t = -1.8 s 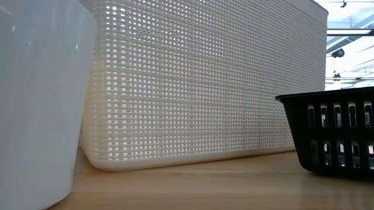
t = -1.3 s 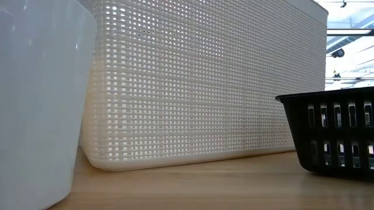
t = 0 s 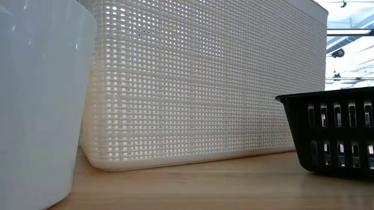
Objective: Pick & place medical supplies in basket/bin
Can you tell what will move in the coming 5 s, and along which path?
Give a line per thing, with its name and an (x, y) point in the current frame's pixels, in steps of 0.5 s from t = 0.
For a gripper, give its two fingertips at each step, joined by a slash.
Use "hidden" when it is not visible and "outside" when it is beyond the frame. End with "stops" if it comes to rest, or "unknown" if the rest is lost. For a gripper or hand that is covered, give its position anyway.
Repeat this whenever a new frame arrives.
white woven basket: (200, 77) (200, 77) (200, 77) (200, 77) (200, 77) (200, 77) (200, 77) (206, 78) stops

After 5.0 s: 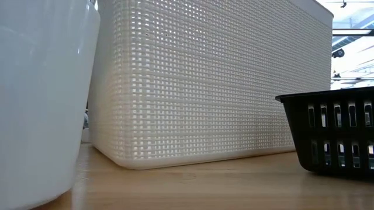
smooth white plastic bin: (39, 98) (54, 105) (54, 105) (54, 105) (54, 105) (54, 105) (54, 105) (54, 105) (44, 108) (39, 109) (39, 109)
blue item with white label: hidden hidden (41, 67) hidden hidden hidden (9, 32) (13, 56) (12, 79) (10, 92) hidden
black robot gripper: outside (38, 114)/(58, 108) (34, 89)/(52, 82) outside outside outside outside (6, 73)/(29, 64) (4, 86)/(26, 79) (3, 98)/(25, 92) outside

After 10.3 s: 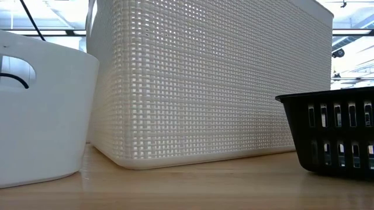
smooth white plastic bin: (39, 109) (39, 109) (39, 109) (37, 109) (35, 108) (32, 105) (27, 98) (20, 95) (16, 98) (13, 102) (11, 104)

